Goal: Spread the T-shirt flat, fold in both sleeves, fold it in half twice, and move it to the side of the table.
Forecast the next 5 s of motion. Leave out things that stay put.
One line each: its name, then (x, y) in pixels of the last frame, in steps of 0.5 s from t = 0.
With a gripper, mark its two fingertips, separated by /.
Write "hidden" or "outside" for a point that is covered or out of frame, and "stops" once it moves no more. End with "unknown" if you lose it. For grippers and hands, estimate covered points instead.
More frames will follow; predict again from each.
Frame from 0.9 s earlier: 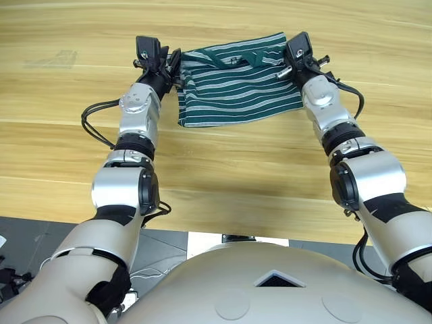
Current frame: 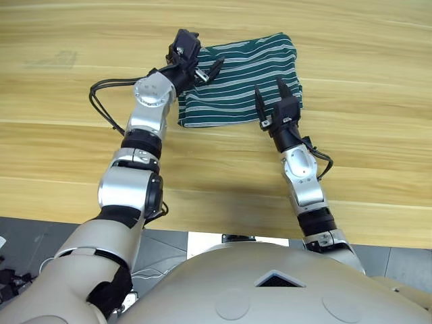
green striped T-shirt: (240, 82) (246, 92) (255, 118) (256, 137) (260, 140) (264, 143) (263, 143) (261, 143) (261, 143) (261, 142) (263, 138)
left gripper: (198, 45)/(223, 57) (196, 95)/(219, 100) (220, 146)/(244, 161) (225, 168)/(245, 192) (215, 166)/(232, 192) (198, 160)/(210, 188) (190, 162)/(191, 188) (222, 173)/(215, 199) (230, 170)/(227, 195) (232, 172)/(229, 191) (225, 174)/(223, 180)
right gripper: (256, 85)/(278, 76) (256, 98)/(278, 87) (258, 96)/(282, 87) (275, 103)/(297, 93) (305, 132)/(322, 119) (327, 159)/(339, 143) (312, 178)/(317, 161) (296, 188)/(298, 171) (293, 192)/(293, 175) (288, 193)/(286, 180) (288, 186)/(287, 182)

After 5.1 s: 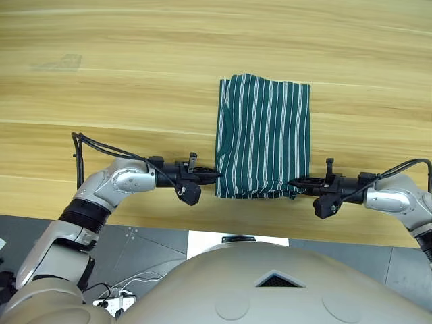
green striped T-shirt: (263, 138) (258, 147) (252, 155) (249, 140) (246, 119) (245, 104) (245, 101) (245, 101) (275, 86) (397, 105) (407, 111)
left gripper: (223, 175)/(222, 178) (219, 188)/(217, 191) (214, 201)/(213, 204) (207, 169)/(208, 173) (200, 127)/(202, 130) (179, 100)/(186, 100) (138, 95)/(155, 88) (147, 86)/(169, 80) (141, 71)/(167, 65) (111, 104)/(135, 95) (90, 139)/(114, 126)
right gripper: (288, 185)/(287, 182) (290, 187)/(288, 184) (291, 189)/(290, 186) (285, 154)/(285, 151) (276, 110)/(279, 106) (279, 76)/(288, 72) (299, 57)/(320, 55) (235, 84)/(257, 63) (279, 68)/(297, 62) (414, 97)/(426, 94) (381, 83)/(396, 81)

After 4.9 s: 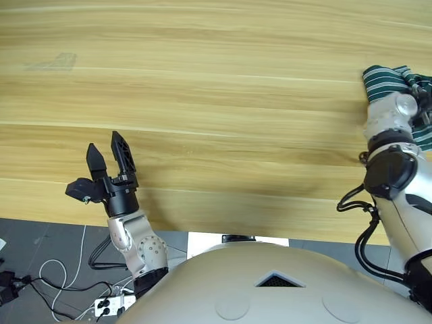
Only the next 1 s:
left gripper: (91, 142)/(114, 130) (84, 124)/(114, 108) (138, 75)/(174, 78)
right gripper: (419, 91)/(431, 93) (232, 49)/(259, 30) (313, 64)/(343, 60)

